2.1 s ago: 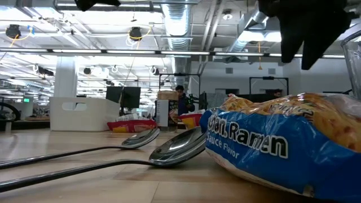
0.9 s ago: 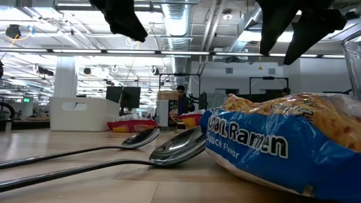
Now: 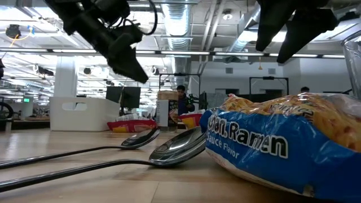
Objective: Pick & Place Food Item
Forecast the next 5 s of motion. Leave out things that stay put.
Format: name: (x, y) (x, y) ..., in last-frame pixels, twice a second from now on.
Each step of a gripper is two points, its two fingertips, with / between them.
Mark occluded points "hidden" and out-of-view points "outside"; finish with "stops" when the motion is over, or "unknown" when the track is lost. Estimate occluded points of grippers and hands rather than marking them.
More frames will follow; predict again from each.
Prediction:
spice jar with tan lid: (168, 112) (168, 112) (168, 112) (171, 112) (173, 112) (173, 112) stops
robot's left gripper: (145, 82)/(147, 79) (142, 97)/(147, 94) (156, 104)/(162, 103) (161, 112)/(167, 112) (165, 108)/(171, 108) (165, 108)/(172, 108) (166, 115)/(173, 116) (172, 117)/(180, 118) (173, 121)/(180, 122) stops
robot's right gripper: (259, 52)/(279, 63) (252, 47)/(273, 62) (249, 44)/(270, 60) (248, 44)/(269, 60) (248, 43)/(269, 60) (247, 43)/(269, 60) (246, 42)/(267, 59) (244, 40)/(266, 58) (242, 38)/(264, 57) stops

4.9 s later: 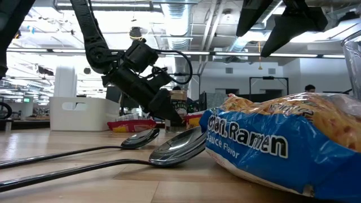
spice jar with tan lid: (176, 112) (176, 112) (173, 106) (164, 81) (149, 52) (142, 37) (143, 33) (144, 32) (144, 20) (160, 17) (179, 18)
robot's left gripper: (174, 120)/(180, 120) (174, 120)/(180, 120) (174, 113)/(179, 113) (165, 92)/(168, 87) (152, 66)/(147, 52) (146, 60)/(136, 39) (149, 56)/(139, 33) (150, 55)/(139, 33) (152, 41)/(139, 15) (169, 43)/(157, 14) (186, 35)/(176, 3)
robot's right gripper: (240, 38)/(262, 57) (240, 38)/(262, 57) (239, 40)/(261, 59) (237, 40)/(255, 58) (229, 32)/(246, 52) outside/(214, 26) outside/(214, 17) outside/(211, 14) outside/(206, 15) outside/(201, 20) outside/(201, 20)

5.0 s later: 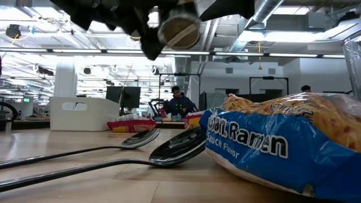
spice jar with tan lid: (179, 18) (187, 16) (194, 14) (202, 11) (204, 12) (212, 14) (235, 12) (250, 11) (256, 11) (260, 10) (264, 9)
robot's left gripper: (186, 35)/(176, 3) (205, 27)/outside (208, 24)/outside (208, 24)/outside (208, 26)/outside (203, 41)/outside (173, 39)/(164, 4) (149, 10)/outside (118, 10)/outside (104, 19)/(103, 14) (105, 15)/(105, 15)
robot's right gripper: outside/(201, 20) outside/(196, 14) outside/(193, 9) outside/(192, 6) outside/(192, 6) outside/(198, 12) outside/(222, 3) outside/(243, 3) outside/(243, 3) outside/(243, 3) outside

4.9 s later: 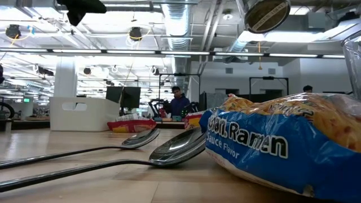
robot's left gripper: (106, 12)/(105, 10) (105, 32)/(105, 32) (109, 22)/(109, 22) (103, 10)/(103, 10) (102, 26)/(102, 26) (104, 44)/(104, 44) stops

